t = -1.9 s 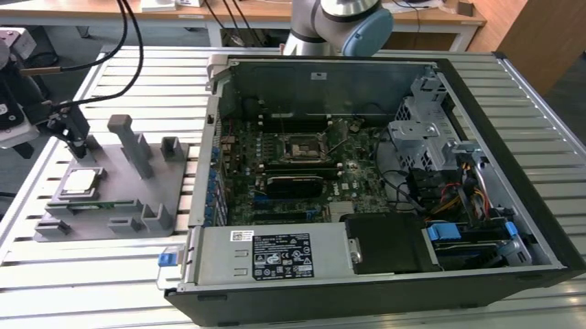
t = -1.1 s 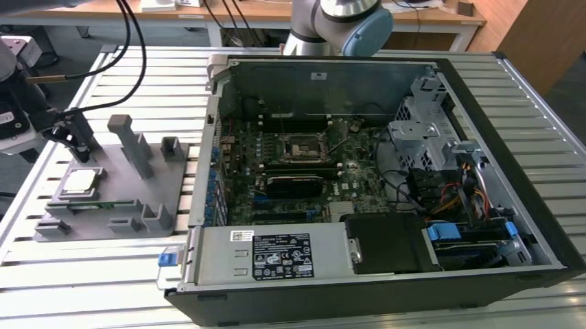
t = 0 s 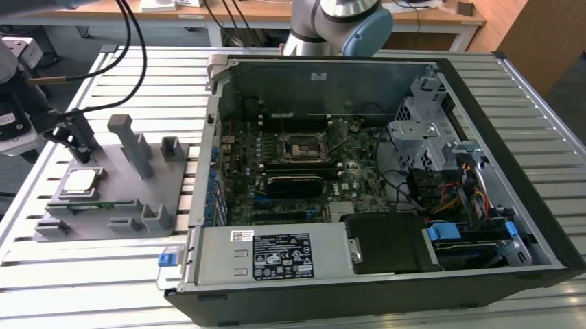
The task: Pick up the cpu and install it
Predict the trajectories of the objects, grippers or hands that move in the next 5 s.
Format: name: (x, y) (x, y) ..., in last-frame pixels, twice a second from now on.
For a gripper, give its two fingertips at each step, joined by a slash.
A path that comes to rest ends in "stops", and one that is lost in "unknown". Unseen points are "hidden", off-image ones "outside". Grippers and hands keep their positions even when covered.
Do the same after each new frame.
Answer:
gripper: (86, 166)/(41, 167) (87, 166)/(42, 168) (88, 168)/(43, 169) (89, 170)/(44, 171) (91, 173)/(47, 175) (93, 176)/(49, 178) (94, 179)/(54, 181) (95, 182)/(57, 184) (96, 184)/(59, 186) stops

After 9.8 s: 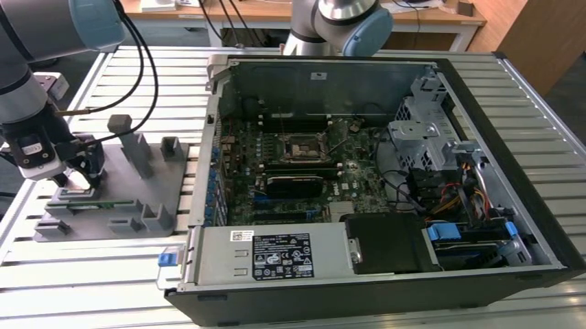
silver square CPU: (80, 182) (80, 182) (78, 181) (76, 179) (73, 176) (72, 175) (71, 174) stops
gripper: (96, 189)/(67, 190) (95, 190)/(68, 190) (94, 189)/(68, 189) (92, 187)/(66, 187) (91, 185)/(64, 186) (90, 184)/(63, 185) (89, 183)/(62, 183) stops

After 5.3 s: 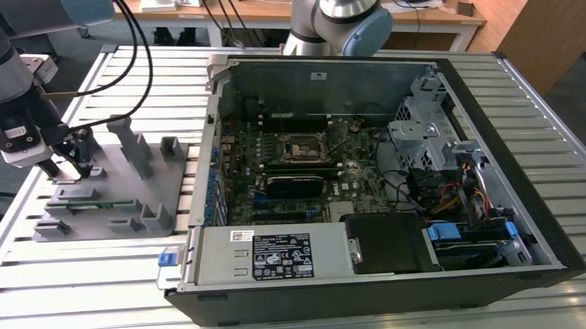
silver square CPU: (68, 171) (67, 170) (65, 168) (64, 167) (62, 165) (61, 164) (60, 163) (58, 161) (56, 159) (54, 157) (52, 154)
gripper: (86, 180)/(59, 180) (86, 179)/(58, 180) (85, 178)/(57, 178) (83, 176)/(55, 177) (82, 175)/(54, 175) (81, 174)/(53, 174) (80, 173)/(52, 173) (79, 172)/(51, 172) (78, 169)/(49, 170) (76, 167)/(46, 167) (73, 164)/(44, 164)

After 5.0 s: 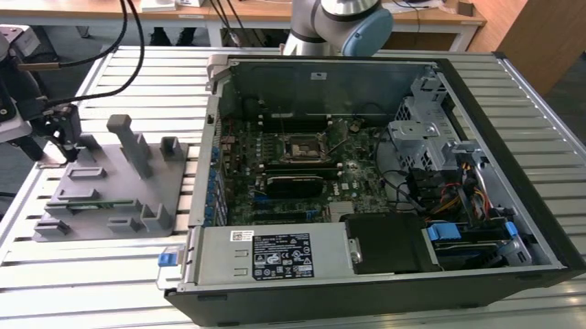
silver square CPU: (52, 154) (49, 151) (46, 147) (42, 144) (38, 140) (33, 134) (28, 130) (24, 126) (20, 122) (16, 117) (11, 111)
gripper: (73, 164)/(44, 164) (70, 160)/(40, 161) (67, 157)/(37, 157) (64, 153)/(33, 153) (61, 148)/(29, 148) (57, 144)/(24, 144) (53, 139)/(20, 139) (50, 135)/(16, 135) (46, 131)/(13, 131) (43, 126)/(8, 126) (38, 121)/(3, 120)

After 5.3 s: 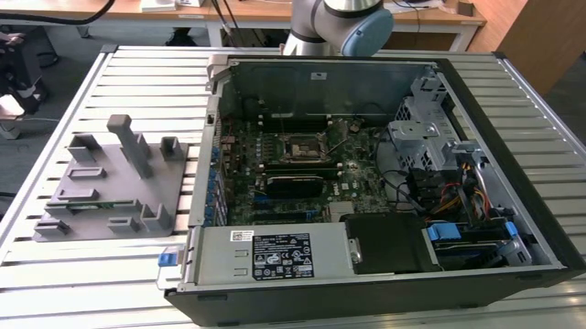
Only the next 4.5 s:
silver square CPU: (8, 108) (4, 101) (1, 97) (10, 95) (22, 95) (34, 95) (45, 95) (56, 94) (67, 93) (78, 92)
gripper: (35, 118)/outside (30, 111)/outside (27, 107)/outside (36, 107)/outside (50, 106)/(13, 106) (62, 106)/(26, 106) (72, 106)/(36, 106) (79, 105)/(43, 105) (88, 104)/(52, 103) (101, 104)/(66, 103)

